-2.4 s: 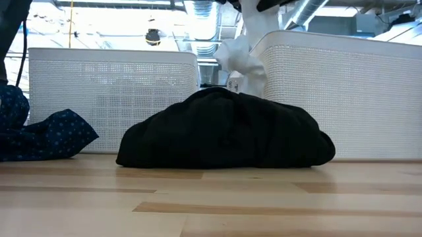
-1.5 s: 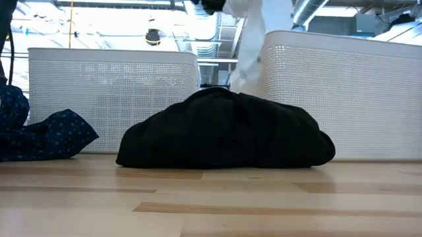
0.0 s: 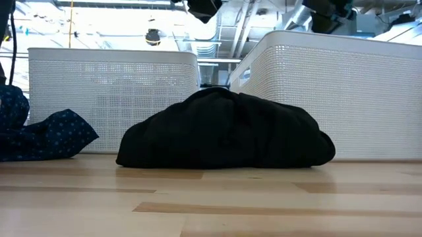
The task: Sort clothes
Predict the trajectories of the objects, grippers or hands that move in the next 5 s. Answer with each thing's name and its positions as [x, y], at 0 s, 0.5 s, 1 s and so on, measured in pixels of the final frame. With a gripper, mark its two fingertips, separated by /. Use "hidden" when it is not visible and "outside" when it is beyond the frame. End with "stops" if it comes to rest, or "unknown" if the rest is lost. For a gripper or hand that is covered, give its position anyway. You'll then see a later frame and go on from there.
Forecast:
black garment: [226, 133] [226, 133] [226, 133] [226, 133] [226, 133] [224, 134] [223, 135] [222, 136] [216, 73] [226, 47] [223, 29]
robot's left gripper: [212, 10]/outside [198, 29]/[178, 15] [174, 61]/[152, 52] [174, 13]/[155, 4] [133, 21]/[111, 9] [104, 34]/[72, 20] [99, 28]/[65, 12] [105, 27]/[74, 11] [110, 20]/[82, 4] outside outside
robot's right gripper: [307, 47]/[310, 47] [307, 47]/[315, 47] [295, 2]/[297, 12] outside [235, 43]/[229, 47] [220, 119]/[216, 117] [220, 172]/[217, 167] [218, 119]/[217, 120] outside outside outside

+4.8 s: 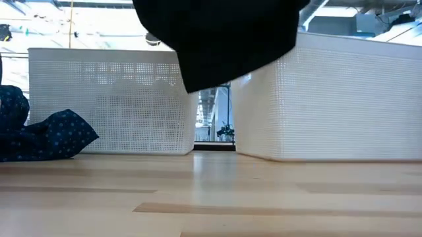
black garment: [220, 30] [226, 28] [227, 31] [213, 34] [195, 25] [188, 60] [189, 66] [183, 73] [176, 82] [169, 91] [169, 91]
robot's left gripper: outside outside outside outside outside outside outside outside [172, 20]/[173, 22] [164, 71]/[166, 75] [160, 50]/[161, 49]

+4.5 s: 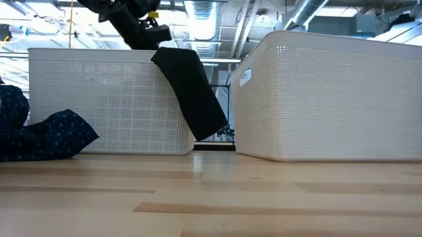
black garment: [169, 91] [169, 91] [169, 91] [169, 91] [169, 91] [169, 91] [169, 91] [169, 91] [169, 91] [169, 90] [165, 82]
robot's left gripper: [164, 71]/[166, 75] [160, 50]/[161, 49] [163, 17]/[156, 11] [170, 37]/[157, 45] [180, 68]/[168, 84] [185, 50]/[185, 50] [168, 48]/[167, 49] [175, 63]/[156, 86] [180, 63]/[171, 79] [175, 68]/[175, 68] [174, 36]/[174, 36]
robot's right gripper: outside outside outside outside outside outside [213, 67]/[220, 63] [176, 109]/[197, 91] [179, 125]/[196, 108] [189, 117]/[191, 115] [190, 63]/[190, 63]

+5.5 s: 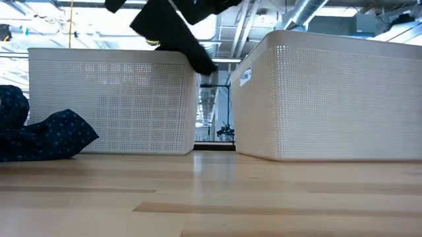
black garment: [161, 63] [155, 66] [150, 71] [145, 75] [144, 77] stops
robot's left gripper: outside [149, 7]/[149, 7] [130, 51]/[130, 51] [120, 71]/[120, 71] [120, 84]/[119, 85] [129, 42]/[130, 41] outside outside outside outside outside
robot's right gripper: [197, 16]/[198, 15] [197, 6]/[198, 5] [198, 3]/[200, 2] [195, 3]/[197, 2] [191, 5]/[192, 4] outside outside outside outside/[53, 10] outside/[57, 16] [39, 22]/[68, 44]

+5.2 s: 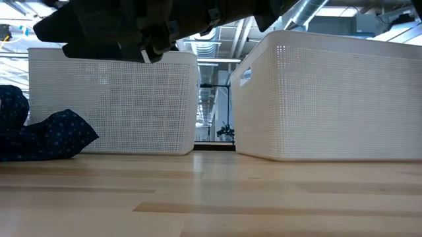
pink shirt: hidden hidden hidden hidden [24, 112] [47, 97] [69, 82] [69, 83] [63, 88] [41, 98] [49, 93]
robot's left gripper: outside outside outside outside outside [50, 7]/[37, 5] outside outside [111, 1]/[103, 1] [113, 1]/[105, 1] outside
robot's right gripper: [42, 31]/[70, 50] [38, 27]/[67, 48] [36, 28]/[66, 50] [43, 43]/[73, 66] outside/[97, 1] outside outside/[135, 29] outside/[123, 25] outside/[91, 43] outside/[43, 66] [39, 54]/[47, 60]

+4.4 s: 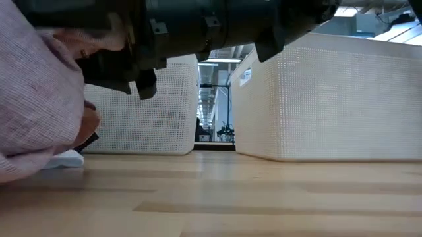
black garment: hidden hidden [144, 78] [144, 78] [144, 78] [143, 79] [142, 81] [142, 83] [145, 84] [154, 85] [163, 85]
pink shirt: [41, 96] [44, 105] [73, 42] [78, 19] [103, 9] [143, 19] [162, 31] [165, 41] [170, 48] [177, 50] [184, 52]
white towel with teal stripes: [42, 159] [42, 159] [44, 155] [51, 156] stops
white mesh basket: [113, 101] [113, 101] [113, 101] [113, 101] [113, 101] [113, 101] [113, 101] [113, 101] [116, 101] [122, 100] [129, 100]
robot's left gripper: [113, 3]/[105, 3] [109, 2]/[96, 0] outside outside outside [76, 6]/outside [85, 28]/[58, 12] [85, 30]/[58, 14] [85, 30]/[58, 14] [84, 32]/[55, 15] [88, 34]/[61, 21]
robot's right gripper: outside/[42, 69] [32, 55]/[40, 61] outside outside outside outside [176, 27]/[178, 28] [159, 54]/[161, 55] [162, 65]/[170, 69] [160, 61]/[172, 67] [184, 77]/[194, 79]

